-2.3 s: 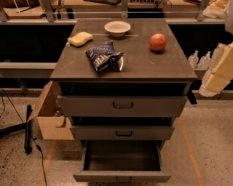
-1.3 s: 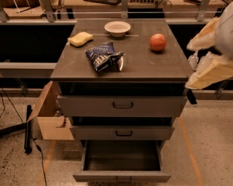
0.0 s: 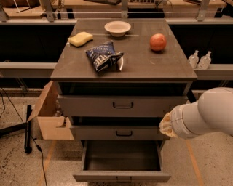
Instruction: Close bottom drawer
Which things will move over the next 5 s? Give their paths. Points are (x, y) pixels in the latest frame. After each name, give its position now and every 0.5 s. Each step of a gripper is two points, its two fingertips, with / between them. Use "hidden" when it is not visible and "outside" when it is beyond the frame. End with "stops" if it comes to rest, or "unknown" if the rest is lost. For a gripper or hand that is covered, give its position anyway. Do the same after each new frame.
robot gripper: (161, 131)/(161, 126) (158, 135)/(158, 130) (151, 150)/(151, 146) (144, 159)/(144, 154) (140, 165)/(140, 161) (138, 170)/(138, 166) (140, 171)/(139, 166) (147, 169)/(147, 165) (151, 171)/(151, 167) (153, 175)/(154, 171) (153, 181)/(153, 177)

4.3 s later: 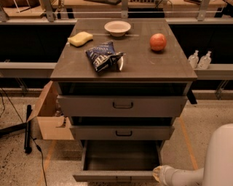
gray drawer with black handle: (122, 161) (122, 161) (122, 160) (122, 160) (122, 159) (122, 156) (122, 151) (122, 147) (122, 143) (122, 141) (122, 140)
robot gripper: (153, 174)/(154, 170) (153, 179)/(153, 175) (152, 181)/(153, 177) (151, 181)/(152, 177) (150, 181)/(151, 177) (149, 175)/(150, 172) (146, 168)/(147, 165) (144, 162)/(145, 159) (142, 156)/(144, 153) (142, 153)/(143, 151) (141, 152)/(143, 149)

